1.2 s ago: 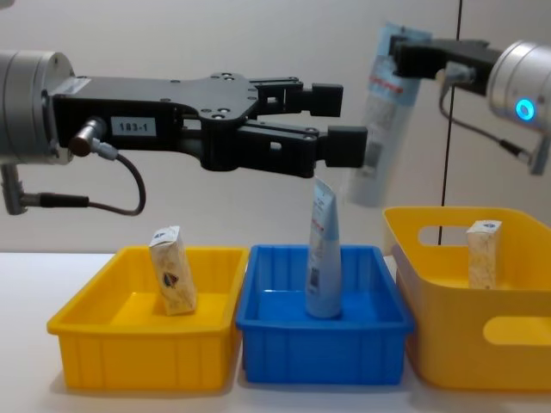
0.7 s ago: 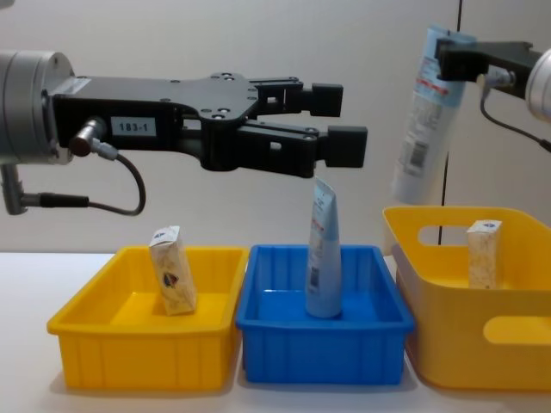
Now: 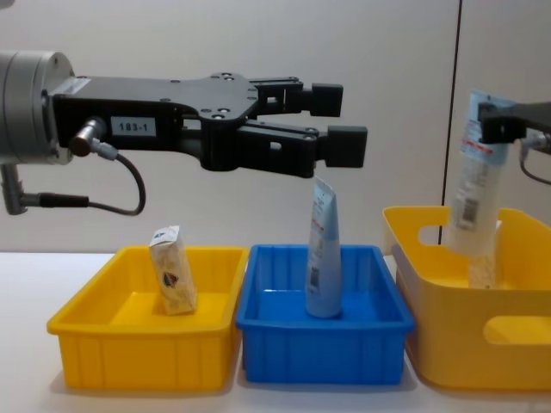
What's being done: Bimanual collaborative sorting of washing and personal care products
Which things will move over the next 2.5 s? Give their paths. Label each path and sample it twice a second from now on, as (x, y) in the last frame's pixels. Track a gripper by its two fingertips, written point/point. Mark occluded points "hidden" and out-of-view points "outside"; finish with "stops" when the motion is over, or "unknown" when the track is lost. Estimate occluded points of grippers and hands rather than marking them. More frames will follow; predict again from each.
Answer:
light blue and white tube: (480, 173) (524, 237) (535, 312) (536, 328) stops
right gripper: (484, 126)/(481, 113) (485, 142)/(501, 135) (458, 156)/(499, 145) (437, 160)/(485, 143) (420, 160)/(469, 140) (403, 161)/(454, 136)

